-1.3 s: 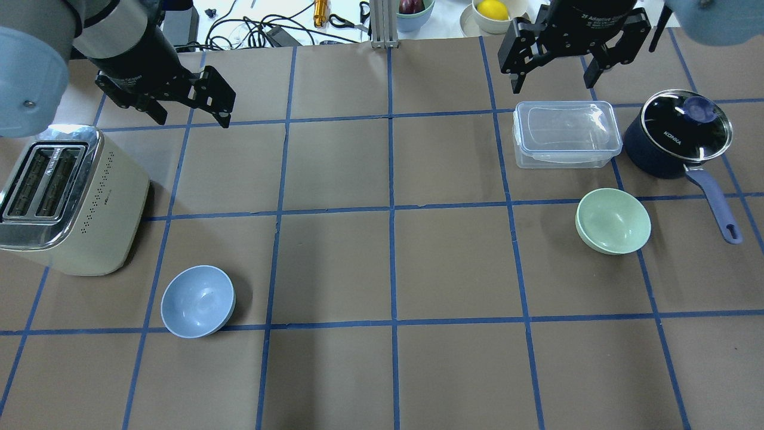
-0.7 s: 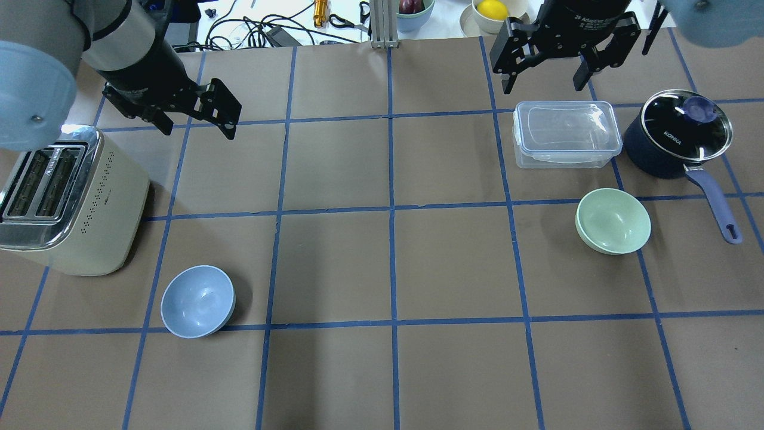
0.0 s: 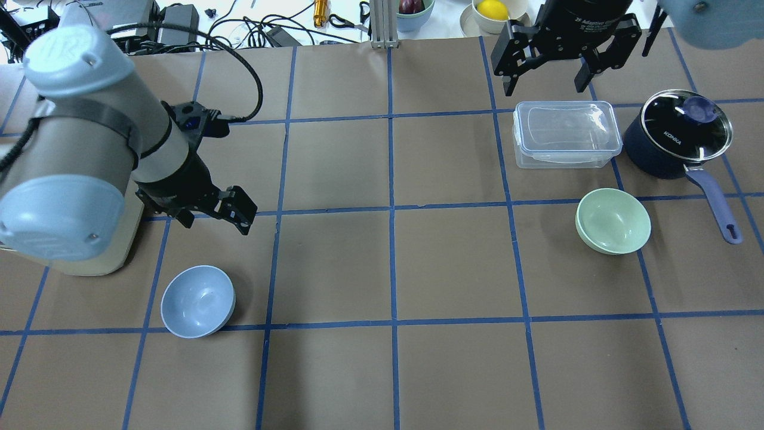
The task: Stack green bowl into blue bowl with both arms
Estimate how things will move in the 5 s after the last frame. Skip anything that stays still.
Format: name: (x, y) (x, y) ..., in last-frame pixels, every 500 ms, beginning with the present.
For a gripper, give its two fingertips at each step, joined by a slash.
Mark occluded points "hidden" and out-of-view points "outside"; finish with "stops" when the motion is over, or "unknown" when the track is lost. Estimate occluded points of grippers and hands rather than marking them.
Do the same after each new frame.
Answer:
blue bowl: (198, 301) (198, 301) (198, 301) (201, 297) (239, 266) (303, 220) (348, 199) (369, 193) stops
green bowl: (612, 221) (612, 221) (612, 221) (612, 221) (612, 221) (612, 221) (612, 221) (612, 221) (609, 221) (573, 202) (493, 171)
robot's left gripper: (193, 221)/(245, 227) (206, 273)/(255, 276) (208, 296)/(253, 298) (229, 298)/(240, 298) (266, 260)/(268, 260) (337, 210)/(339, 209) (383, 183)/(385, 182) (395, 176)/(399, 175) (340, 141)/(382, 125) (243, 123)/(297, 116) (192, 122)/(249, 121)
robot's right gripper: (509, 90)/(575, 87) (511, 91)/(576, 88) (511, 93)/(576, 90) (512, 94)/(577, 91) (543, 94)/(605, 88) (606, 133)/(661, 130) (629, 186)/(678, 184) (626, 227)/(669, 225) (633, 228)/(647, 227) (621, 203)/(623, 203) (527, 176)/(528, 177)

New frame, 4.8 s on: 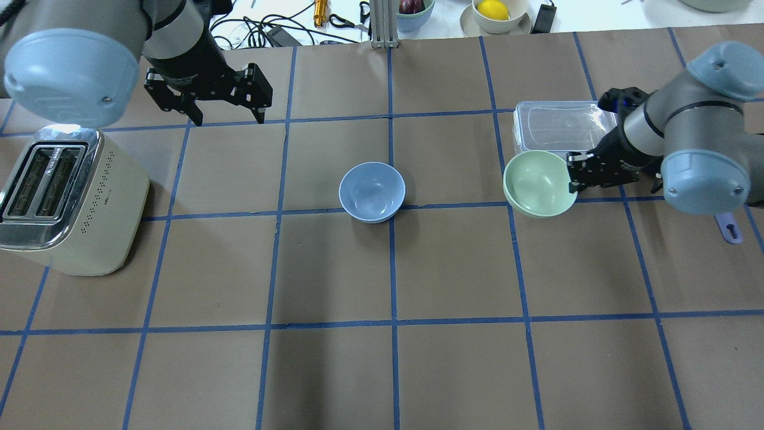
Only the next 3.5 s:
green bowl: (540, 184) (439, 159) (371, 161) (369, 180) (371, 189) stops
robot's left gripper: (205, 121)/(261, 119) (188, 124)/(245, 124) (187, 125)/(245, 125) (188, 126)/(245, 126) (189, 128)/(246, 128) (189, 128)/(246, 128) (184, 124)/(242, 125) (180, 129)/(239, 128)
robot's right gripper: (574, 188)/(576, 188) (470, 168)/(472, 168) (407, 169)/(408, 169) (403, 182)/(404, 183) (396, 170)/(424, 177) (437, 126)/(490, 133) (531, 98)/(594, 98) (557, 114)/(622, 110)

